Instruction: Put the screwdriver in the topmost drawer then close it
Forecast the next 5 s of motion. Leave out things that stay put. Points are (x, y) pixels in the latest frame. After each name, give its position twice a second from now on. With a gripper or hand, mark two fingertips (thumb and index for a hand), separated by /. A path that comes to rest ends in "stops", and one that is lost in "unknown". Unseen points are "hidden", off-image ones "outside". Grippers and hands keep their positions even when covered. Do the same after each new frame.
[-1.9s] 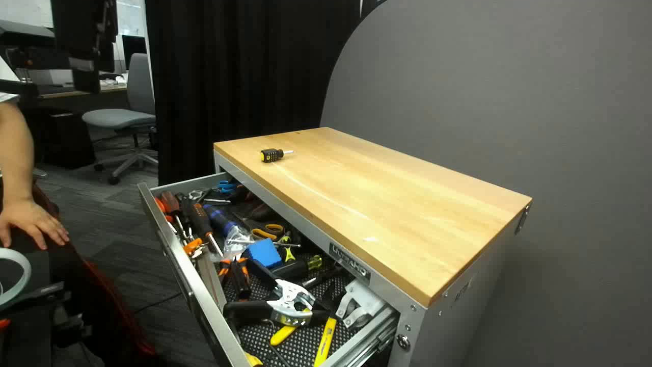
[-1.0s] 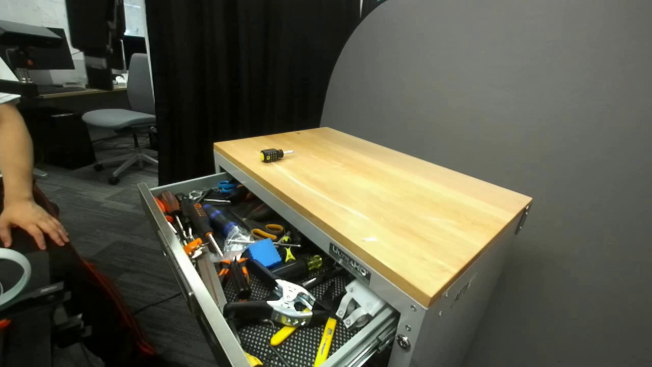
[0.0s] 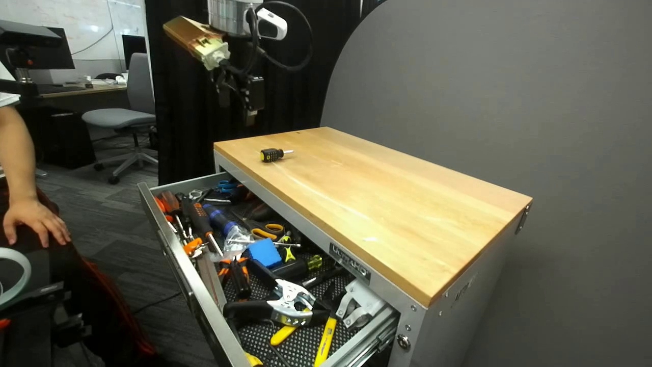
stubby black and yellow screwdriver: (274, 155) (274, 155) (274, 155) (274, 155) (276, 157) (266, 167) (247, 183) (234, 197) (234, 227) (236, 243) (236, 243)
gripper: (250, 125)/(227, 108) (273, 139)/(249, 125) (280, 152)/(257, 140) (283, 159)/(268, 152) (284, 161)/(276, 157) (272, 172)/(264, 168) (254, 189)/(246, 184) (239, 207)/(232, 201) (243, 209)/(230, 197) (254, 223)/(237, 203) (249, 266)/(238, 236)

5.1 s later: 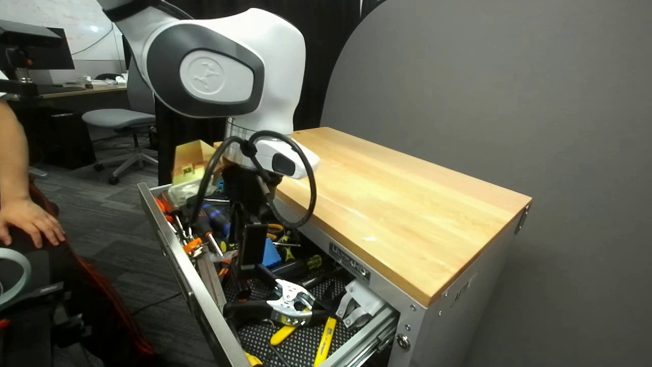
black metal tool drawer: (263, 275) (261, 275) (261, 275) (261, 275) (261, 275) (261, 275) (262, 275) (268, 275) (283, 274) (299, 273) (301, 273)
gripper: (244, 278)/(235, 245) (231, 312)/(230, 271) (232, 288)/(233, 248) (202, 288)/(209, 245) (174, 308)/(189, 260) (162, 328)/(179, 282) (181, 312)/(187, 296) (190, 310)/(192, 305) (224, 291)/(226, 287) (245, 278)/(245, 275) (249, 286)/(248, 271)

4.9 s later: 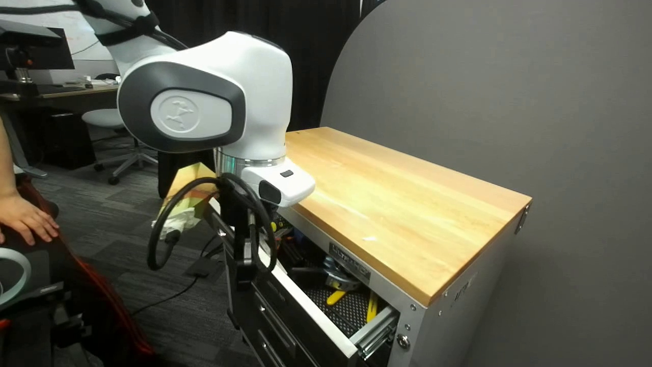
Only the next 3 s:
black metal tool drawer: (301, 273) (301, 273) (306, 267) (309, 258) stops
human hand: (2, 243)/(32, 245) (3, 243)/(33, 244) (3, 243)/(34, 245) (2, 243)/(31, 246) (2, 243)/(31, 245) (3, 239)/(32, 241) (2, 222)/(30, 232)
gripper: (244, 290)/(243, 281) (252, 271)/(251, 270) (261, 270)/(261, 269) (280, 248)/(280, 246) (280, 237)/(279, 235) (266, 172)/(250, 163) (256, 114)/(226, 103)

